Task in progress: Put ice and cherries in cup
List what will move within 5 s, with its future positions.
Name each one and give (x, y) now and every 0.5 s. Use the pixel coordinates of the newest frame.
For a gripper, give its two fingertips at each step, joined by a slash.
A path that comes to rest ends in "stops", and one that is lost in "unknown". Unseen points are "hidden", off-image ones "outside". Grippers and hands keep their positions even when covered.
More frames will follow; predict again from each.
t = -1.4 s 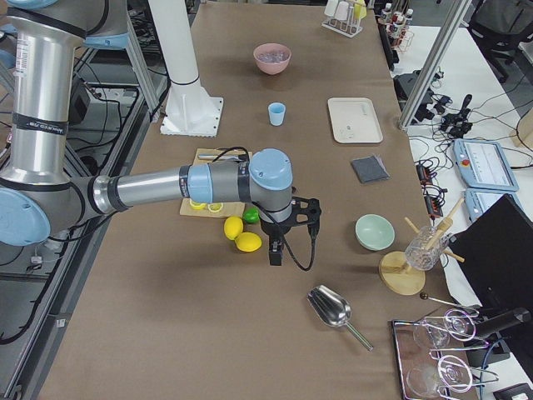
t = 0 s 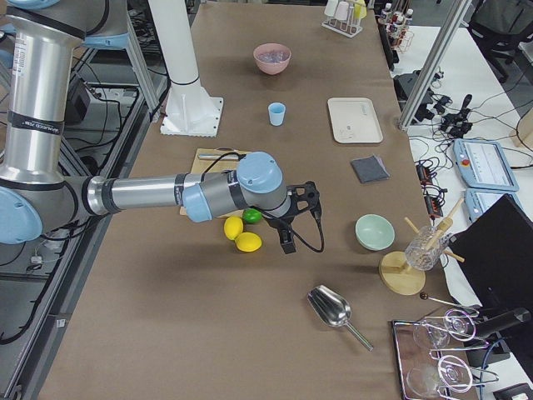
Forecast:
robot's left gripper: (293, 2)/(288, 5) (290, 17)/(287, 20) (290, 28)/(288, 34) (280, 39)/(279, 47) (269, 50)/(268, 58) (264, 54)/(265, 62) (261, 56)/(263, 64) (259, 59)/(260, 67) (259, 59)/(260, 67) (263, 60)/(262, 68) (264, 63)/(264, 71)

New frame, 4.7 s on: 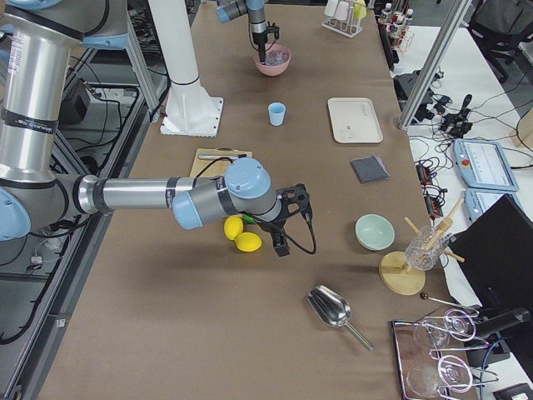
robot's left gripper: (264, 62)/(263, 70) (264, 64)/(264, 71) (264, 66)/(264, 71) (264, 66)/(263, 71) (266, 65)/(266, 68) (269, 63)/(269, 63) (272, 60)/(272, 61) (277, 62)/(277, 68) (278, 60)/(277, 67) (277, 53)/(276, 61) (280, 52)/(278, 61)

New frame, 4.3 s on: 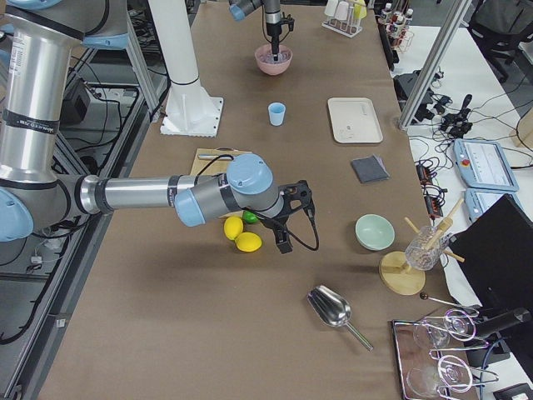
robot's left gripper: (277, 55)/(275, 62) (279, 52)/(277, 60) (281, 53)/(279, 62) (281, 53)/(278, 62) (281, 54)/(278, 63) (279, 56)/(276, 65) (278, 58)/(276, 64) (278, 60)/(277, 63) (279, 57)/(278, 59) (282, 49)/(281, 51) (286, 58)/(286, 60)

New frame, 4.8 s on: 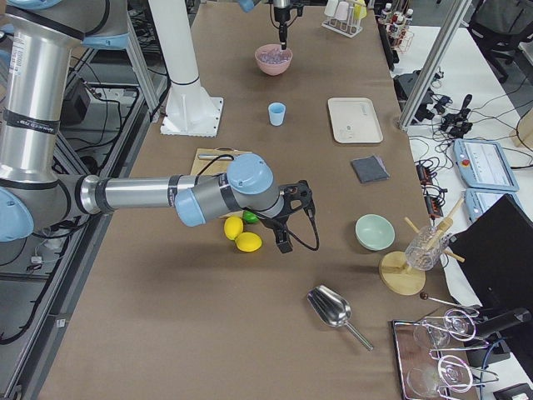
clear ice cube: (282, 49) (280, 67) (277, 86) (274, 97) (274, 106) hidden hidden hidden hidden hidden hidden
robot's left gripper: (284, 51)/(284, 53) (286, 68)/(286, 70) (281, 89)/(282, 90) (275, 102)/(276, 104) (276, 102)/(277, 104) (275, 97)/(277, 103) (275, 77)/(274, 85) (275, 54)/(272, 64) (281, 54)/(274, 64) (293, 55)/(283, 63) (290, 57)/(281, 63)

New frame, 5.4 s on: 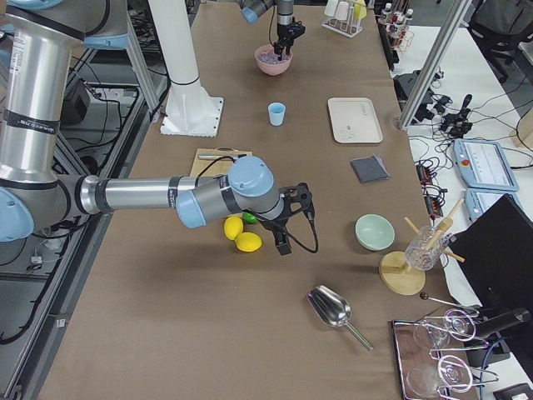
clear ice cube: (281, 60) (281, 60) (281, 60) (281, 60) (282, 61) (282, 62) (286, 59) (282, 78) (278, 97) (277, 104) (276, 109)
robot's left gripper: (286, 58)/(279, 63) (285, 60)/(280, 64) (286, 61)/(280, 66) (286, 63)/(281, 67) (285, 64)/(282, 66) (286, 57)/(284, 58) (287, 63)/(286, 65) (280, 88)/(280, 90) (276, 99)/(276, 101) (274, 101)/(275, 103) (275, 89)/(275, 96)

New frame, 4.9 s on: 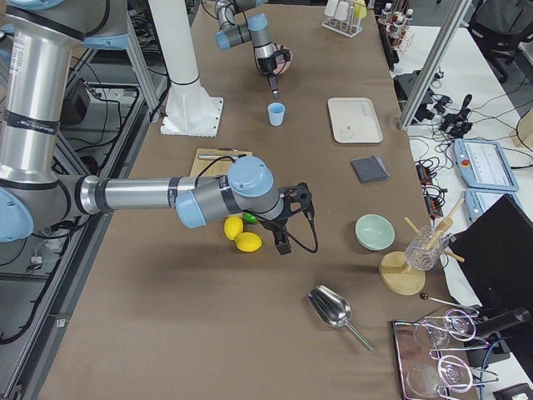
robot's left gripper: (275, 94)/(276, 100) (271, 69)/(267, 78) (268, 52)/(262, 62) (267, 51)/(261, 61) (268, 57)/(262, 67) (267, 58)/(262, 67) (268, 60)/(262, 68) (267, 64)/(265, 67) (268, 63)/(266, 65) (274, 58)/(273, 59) (280, 58)/(279, 59)

